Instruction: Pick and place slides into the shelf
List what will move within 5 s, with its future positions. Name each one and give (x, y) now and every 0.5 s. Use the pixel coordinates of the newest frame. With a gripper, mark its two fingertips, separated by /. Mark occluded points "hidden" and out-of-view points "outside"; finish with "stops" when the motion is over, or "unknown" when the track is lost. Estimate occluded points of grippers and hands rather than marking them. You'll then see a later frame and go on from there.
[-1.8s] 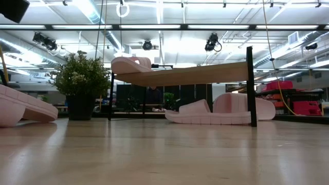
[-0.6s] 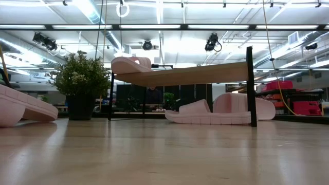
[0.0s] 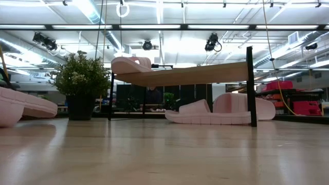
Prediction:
pink slide sandal: (17, 105) (16, 105) (16, 105) (16, 105) (16, 105) (15, 106) (19, 95) (32, 69) (113, 25) (164, 9) (188, 2)

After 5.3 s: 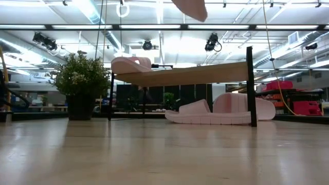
pink slide sandal: (187, 3) (179, 14) (171, 29) (142, 26) (153, 30) (160, 39) (165, 47) (162, 55) (160, 59) stops
robot's left gripper: outside (170, 3)/(172, 0) (161, 23)/(163, 20) (134, 19)/(135, 16) (143, 26)/(143, 23) (151, 33)/(151, 30) (159, 43)/(160, 41) (157, 53)/(158, 51) (155, 59)/(156, 57) (156, 63)/(157, 61) (155, 66)/(157, 61)

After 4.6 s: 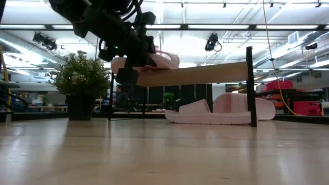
robot's left gripper: (156, 64)/(156, 61) (155, 66)/(157, 60) (153, 68)/(157, 57) (155, 69)/(158, 57) (157, 64)/(157, 62) (158, 60)/(159, 58) (157, 64)/(159, 54) (155, 65)/(159, 52) (155, 68)/(160, 52) (157, 67)/(163, 49) (165, 35)/(173, 13)

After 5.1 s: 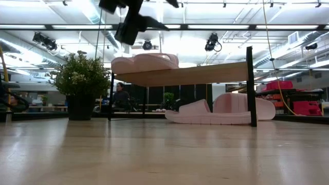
robot's left gripper: (168, 29)/(177, 7) (202, 23)/outside (210, 45)/(225, 26) (198, 77)/(214, 66) (192, 115)/(208, 108) (196, 118)/(212, 113) (198, 124)/(212, 121) (183, 105)/(196, 101) (179, 108)/(192, 106) (172, 108)/(191, 106) (180, 113)/(198, 108)

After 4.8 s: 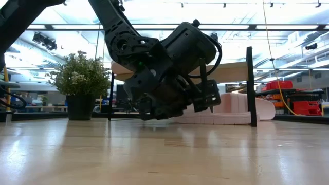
pink slide sandal: (211, 114) (215, 114) (218, 114) (220, 114) (220, 114) (220, 114) (219, 113) (217, 113) (214, 113) (211, 113) (195, 100)
pink slide sandal: (243, 107) (243, 107) (243, 107) (243, 107) (243, 107) (243, 107) (243, 107) (242, 108) (239, 110) (237, 112) (235, 114)
robot's left gripper: (178, 112)/(197, 108) (186, 110)/(203, 107) (194, 109)/(210, 104) (201, 109)/(214, 104) (203, 107)/(215, 105) (198, 110)/(212, 108) (203, 116)/(217, 111) (212, 115)/(213, 115) (218, 119)/(218, 119) (230, 118)/(231, 118) (186, 116)/(186, 116)
robot's right gripper: outside (284, 7)/(283, 8) (280, 3)/(279, 4) (280, 3)/(279, 4) (278, 1)/(277, 3) stops

